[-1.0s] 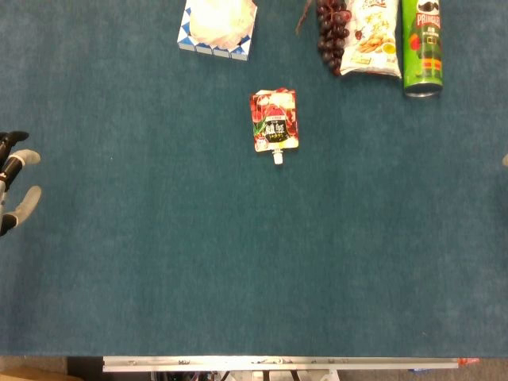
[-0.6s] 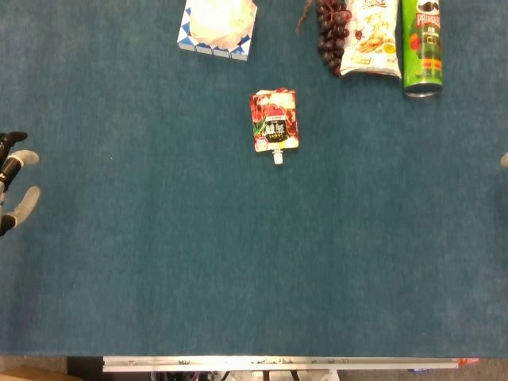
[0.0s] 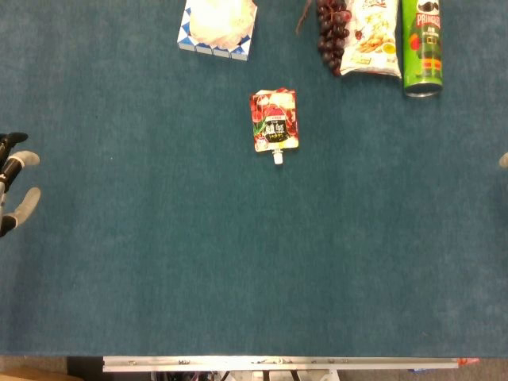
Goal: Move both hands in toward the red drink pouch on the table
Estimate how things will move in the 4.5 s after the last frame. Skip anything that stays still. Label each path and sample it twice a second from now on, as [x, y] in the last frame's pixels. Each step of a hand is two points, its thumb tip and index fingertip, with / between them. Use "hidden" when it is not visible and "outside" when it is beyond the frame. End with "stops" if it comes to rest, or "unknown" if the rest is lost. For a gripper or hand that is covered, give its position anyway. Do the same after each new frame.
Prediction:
left robot hand: [37, 190]/[38, 160] [41, 192]/[43, 164] [36, 186]/[38, 160] [23, 182]/[38, 137] [19, 183]/[40, 128] [36, 190]/[65, 135] [76, 191]/[121, 143] [109, 204]/[166, 165] [113, 215]/[175, 183] [113, 223]/[178, 192]
right robot hand: [506, 188]/[501, 163] [506, 185]/[498, 164] [506, 183]/[498, 162] [506, 182]/[498, 139] [506, 181]/[494, 129] [498, 193]/[462, 142] [451, 205]/[394, 173] [420, 226]/[352, 213] [413, 240]/[342, 236] [417, 237]/[347, 232]

